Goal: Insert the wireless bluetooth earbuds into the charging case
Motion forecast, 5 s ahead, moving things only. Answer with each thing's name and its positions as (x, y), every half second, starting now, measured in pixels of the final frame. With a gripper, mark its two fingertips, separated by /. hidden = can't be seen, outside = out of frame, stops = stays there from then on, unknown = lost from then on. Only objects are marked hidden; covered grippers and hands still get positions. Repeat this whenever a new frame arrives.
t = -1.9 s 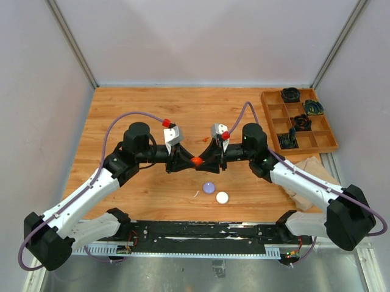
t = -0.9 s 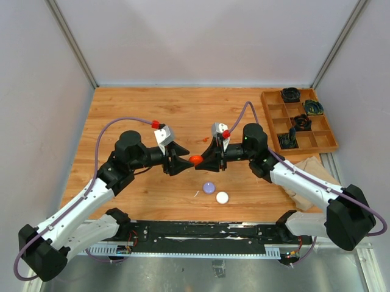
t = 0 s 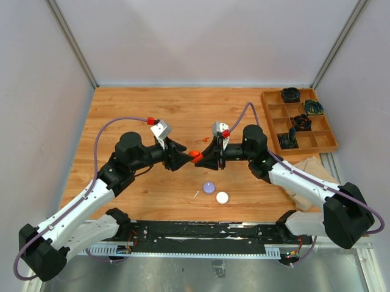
orange charging case: (196, 156) (196, 157) (202, 158) (205, 155) (206, 154) (207, 153) (208, 152) (207, 150) (204, 149) (202, 148) (201, 146)
orange earbud: hidden hidden hidden (159, 156) (159, 156) (159, 156) (159, 157) (161, 157) hidden hidden (196, 143)
robot's left gripper: (186, 148)/(192, 156) (180, 142)/(189, 148) (165, 142)/(178, 143) (152, 152)/(162, 150) (155, 152)/(164, 152) (156, 154)/(162, 155) (158, 156)/(162, 157) (161, 154)/(164, 154) (172, 142)/(175, 142) (186, 139)/(188, 140) (193, 143)/(195, 144)
robot's right gripper: (195, 164)/(195, 160) (195, 165)/(195, 161) (202, 166)/(203, 162) (205, 161)/(207, 157) (206, 161)/(208, 157) (206, 160)/(208, 156) (206, 159)/(208, 155) (205, 158)/(207, 154) (201, 159)/(203, 154) (199, 155)/(201, 151) (198, 153)/(199, 148)

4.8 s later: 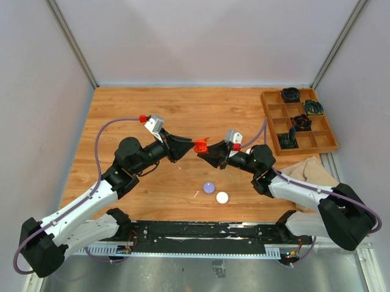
robot's left gripper: (192, 141)/(194, 142) (195, 142)/(197, 145) (198, 141)/(200, 143) (198, 141)/(200, 143) (198, 142)/(200, 144) (198, 145)/(201, 148) (196, 146)/(201, 151) (191, 147)/(197, 151) (190, 147)/(197, 152) (189, 149)/(194, 157) (190, 151)/(192, 160)

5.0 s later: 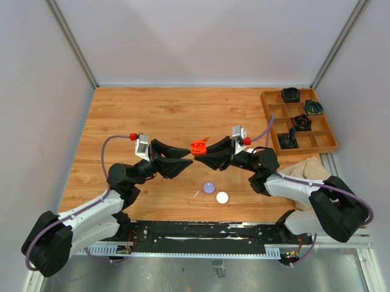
orange charging case: (198, 148) (197, 149) (196, 149) (193, 150) (192, 151) (190, 152) (186, 153) (182, 152) (178, 152) stops
robot's left gripper: (190, 151)/(192, 160) (191, 151)/(193, 159) (192, 151)/(193, 158) (193, 152)/(194, 159) (193, 152)/(193, 157) (187, 151)/(188, 155) (185, 154)/(186, 158) (180, 155)/(183, 158) (176, 154)/(179, 155) stops
robot's right gripper: (195, 155)/(196, 151) (194, 157)/(194, 152) (192, 158)/(193, 153) (190, 160)/(190, 155) (190, 161)/(190, 156) (194, 161)/(194, 150) (198, 153)/(201, 141) (198, 148)/(203, 138) (203, 143)/(207, 135) (204, 143)/(206, 137) (206, 143)/(208, 140)

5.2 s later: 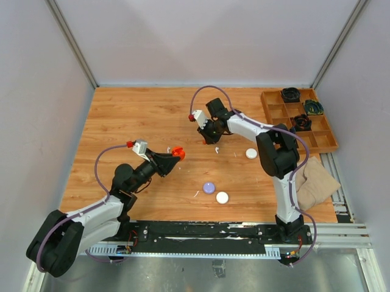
orange earbud: (205, 142) hidden hidden (211, 158) (212, 159) (213, 160) (205, 154) (195, 151) (187, 152) (183, 152) hidden
robot's right gripper: (207, 144)/(208, 142) (211, 155)/(213, 154) (213, 166)/(218, 162) (208, 159)/(213, 155) (208, 161)/(212, 158) (209, 160)/(212, 158) (208, 148)/(210, 146) (194, 153)/(195, 150) (186, 152)/(188, 148) (182, 154)/(183, 150) (181, 155)/(182, 151)

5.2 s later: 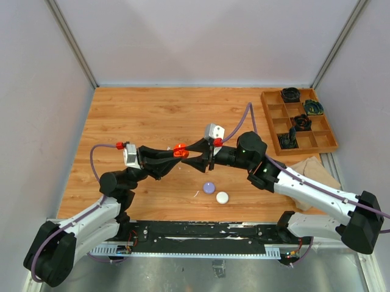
orange charging case: (181, 151) (179, 148) (179, 148) (180, 152) (183, 157) (185, 158) (187, 161) (191, 176) (193, 189) stops
robot's left gripper: (179, 152)/(181, 156) (178, 150)/(179, 154) (177, 149)/(179, 154) (179, 152)/(180, 157) (182, 158)/(183, 163) (183, 158)/(185, 163) (185, 156)/(187, 160) (189, 174)/(191, 174) (191, 191)/(194, 190) (187, 190)/(196, 188) (169, 177)/(185, 174)
robot's right gripper: (182, 160)/(184, 149) (183, 154)/(191, 137) (183, 151)/(192, 135) (193, 150)/(203, 134) (190, 164)/(192, 142) (187, 172)/(185, 153) (191, 168)/(194, 149) (210, 167)/(221, 151) (219, 167)/(233, 153) (221, 166)/(235, 153) (230, 158)/(246, 149)

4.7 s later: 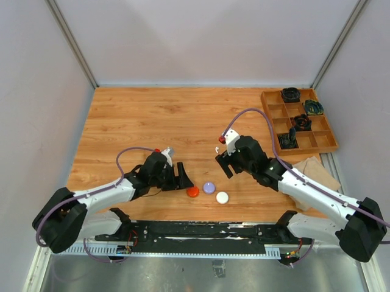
white charging case: hidden hidden hidden (249, 154) (246, 156) (245, 156) hidden (205, 157) (204, 157) (201, 156) (199, 157)
robot's left gripper: (180, 186)/(193, 185) (161, 167)/(178, 166) (153, 152)/(172, 156) (152, 154)/(171, 158) (152, 153)/(171, 158) (158, 154)/(175, 156) (169, 151)/(182, 152) (182, 152)/(193, 152) (192, 152)/(200, 153) (199, 154)/(202, 154) (197, 155)/(200, 156)
robot's right gripper: (223, 165)/(237, 153) (237, 156)/(253, 150) (242, 152)/(257, 149) (242, 156)/(253, 152) (243, 158)/(252, 155) (237, 160)/(246, 156) (220, 156)/(229, 151) (205, 160)/(213, 153) (198, 161)/(205, 153) (197, 162)/(203, 154) (195, 165)/(205, 150)

